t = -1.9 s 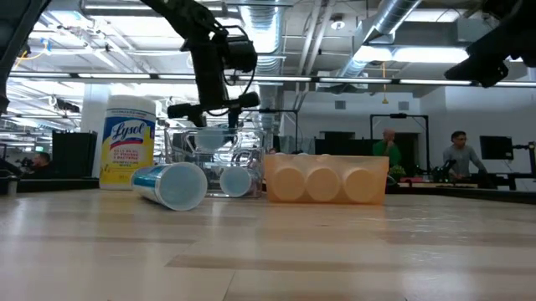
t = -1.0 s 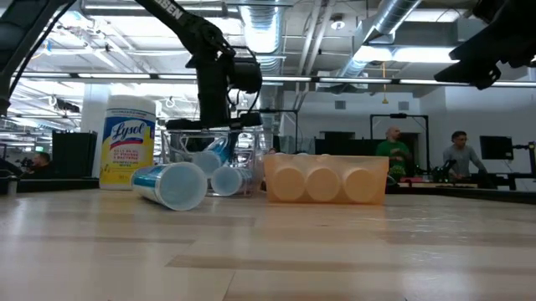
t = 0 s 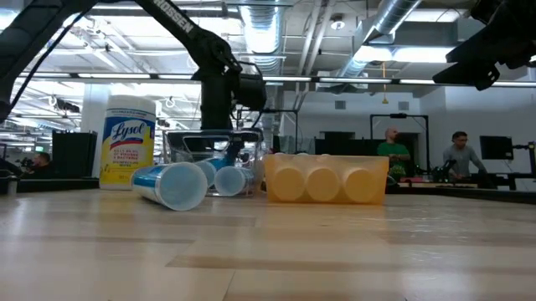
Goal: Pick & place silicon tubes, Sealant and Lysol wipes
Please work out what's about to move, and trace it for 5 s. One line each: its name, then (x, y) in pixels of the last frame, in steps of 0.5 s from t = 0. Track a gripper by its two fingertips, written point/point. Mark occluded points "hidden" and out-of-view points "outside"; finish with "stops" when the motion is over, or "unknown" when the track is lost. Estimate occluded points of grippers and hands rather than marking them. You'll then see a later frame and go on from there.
white and blue sealant tube: (168, 186) (168, 186) (168, 186) (168, 186) (168, 186) (168, 186) (167, 186) (166, 186) (163, 186) (85, 115) (153, 72)
robot's left gripper: (209, 181)/(229, 180) (212, 185)/(239, 183) (221, 163)/(249, 157) (192, 82)/(225, 76) (135, 121)/(182, 124) (142, 160)/(189, 158) (140, 177)/(187, 174) (124, 216)/(175, 216) (117, 205)/(155, 209) (68, 146)/(111, 156) (132, 58)/(166, 62)
robot's right gripper: (444, 62)/(433, 80) (444, 61)/(433, 80) (444, 61)/(433, 80) (444, 59)/(432, 78) (444, 59)/(432, 78) (452, 57)/(435, 77) stops

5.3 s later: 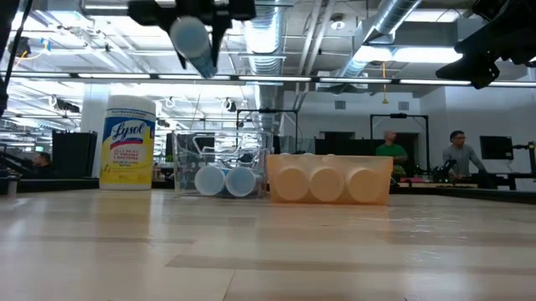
white and blue sealant tube: (193, 46) (211, 101) (214, 144) (212, 142) (210, 143) (207, 149) (205, 156) (202, 159) (201, 159) stops
robot's left gripper: (189, 70)/(214, 68) (207, 111)/(226, 112) (208, 151)/(227, 155) (205, 153)/(224, 158) (198, 152)/(217, 157) (198, 160)/(217, 165) (197, 165)/(215, 171) (194, 171)/(217, 178) (195, 170)/(218, 177) (198, 160)/(221, 167) (207, 150)/(230, 155)

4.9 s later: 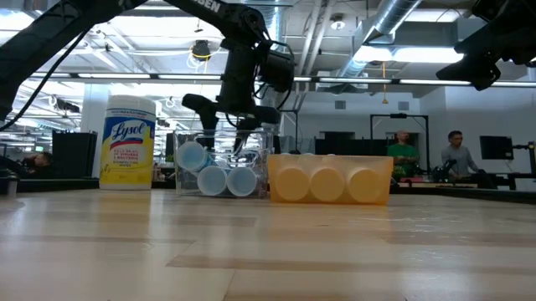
white and blue sealant tube: (218, 181) (210, 180) (202, 180) (201, 180) (208, 181) stops
white and blue sealant tube: (199, 159) (190, 161) (180, 164) (176, 171) (178, 179) stops
white and blue sealant tube: (243, 181) (235, 179) (227, 176) (224, 168) (228, 160) stops
clear plastic bin: (223, 163) (214, 163) (205, 162) stops
robot's left gripper: (209, 151)/(233, 156) (200, 147)/(211, 151) (196, 154)/(196, 154) (198, 175)/(198, 175) (203, 146)/(203, 146) (221, 51)/(221, 51) (205, 2)/(205, 2) (168, 39)/(168, 39) (151, 67)/(151, 67) (131, 84)/(131, 84) (120, 76)/(120, 76)
robot's right gripper: (454, 54)/(437, 76) (454, 54)/(437, 76) (454, 54)/(437, 76) (454, 54)/(437, 76) (454, 53)/(437, 76) (454, 53)/(437, 76) (454, 26)/(437, 52) (469, 5)/(445, 41) outside/(449, 5) outside outside

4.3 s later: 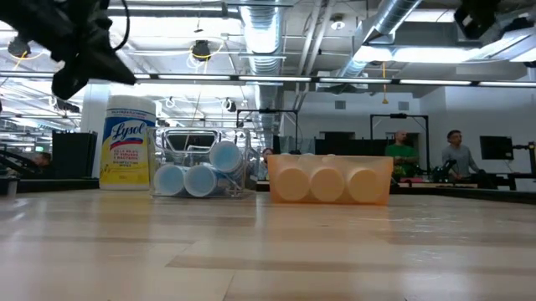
robot's left gripper: (139, 78)/(139, 78) (124, 75)/(124, 75) (117, 83)/(117, 83) (119, 82)/(119, 82) (128, 93)/(128, 93) (124, 93)/(124, 93) stops
robot's right gripper: outside outside outside (480, 9)/(443, 48) outside/(448, 38) (489, 16)/(447, 54) (488, 24)/(447, 62) stops

